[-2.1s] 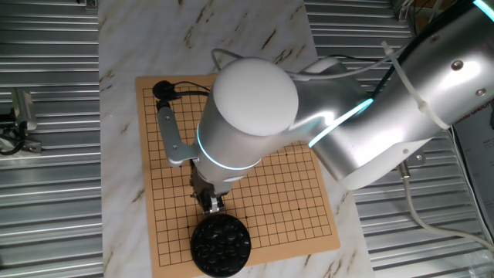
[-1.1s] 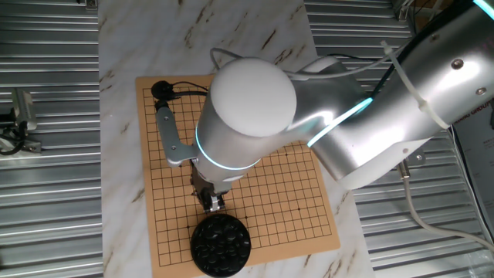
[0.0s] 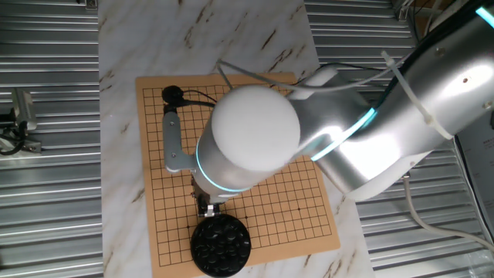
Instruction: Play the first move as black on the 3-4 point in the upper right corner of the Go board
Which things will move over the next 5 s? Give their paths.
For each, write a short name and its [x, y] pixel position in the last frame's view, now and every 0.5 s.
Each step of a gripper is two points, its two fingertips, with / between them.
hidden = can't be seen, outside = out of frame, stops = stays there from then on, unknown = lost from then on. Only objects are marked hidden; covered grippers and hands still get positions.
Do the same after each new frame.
black Go stone: [210, 212] [210, 209] [209, 209] [201, 202] [192, 193] [188, 188] [186, 184] [185, 182] stops
gripper: [199, 194]/[199, 193] [199, 193]/[199, 192] [199, 194]/[199, 192] [192, 188]/[192, 186] [182, 179]/[182, 178] [177, 172]/[177, 171] stops

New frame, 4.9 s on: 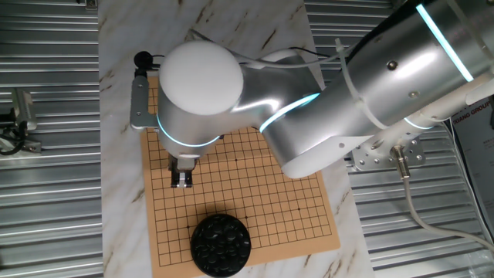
black Go stone: [182, 184] [181, 184] [179, 180] [176, 172] [171, 170] [165, 169] [162, 169] [161, 169] stops
gripper: [177, 171]/[177, 170] [177, 171]/[177, 170] [176, 170]/[176, 169] [172, 163]/[172, 161] [167, 159]/[167, 158] [161, 159]/[161, 157] stops

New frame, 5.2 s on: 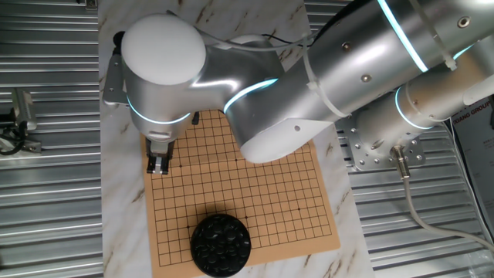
black Go stone: [158, 170] [159, 170] [158, 169] [159, 163] [162, 150] [164, 142] [164, 138] [163, 133] [161, 127] [161, 124] [162, 121]
gripper: [158, 160]/[159, 159] [158, 160]/[159, 159] [159, 160]/[159, 159] [159, 155]/[159, 153] [161, 143]/[161, 142] [164, 137]/[164, 136] [162, 134]/[162, 133] [162, 128]/[162, 127] [159, 124]/[159, 122] [158, 121]/[158, 120] [160, 119]/[160, 118]

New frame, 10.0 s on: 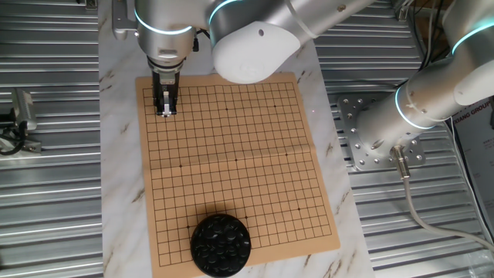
gripper: [163, 114]/[163, 113] [163, 114]/[163, 113] [164, 114]/[164, 113] [164, 114]/[163, 113] [164, 114]/[163, 113] [164, 117]/[163, 110] [164, 117]/[163, 110] [166, 119]/[163, 106] stops

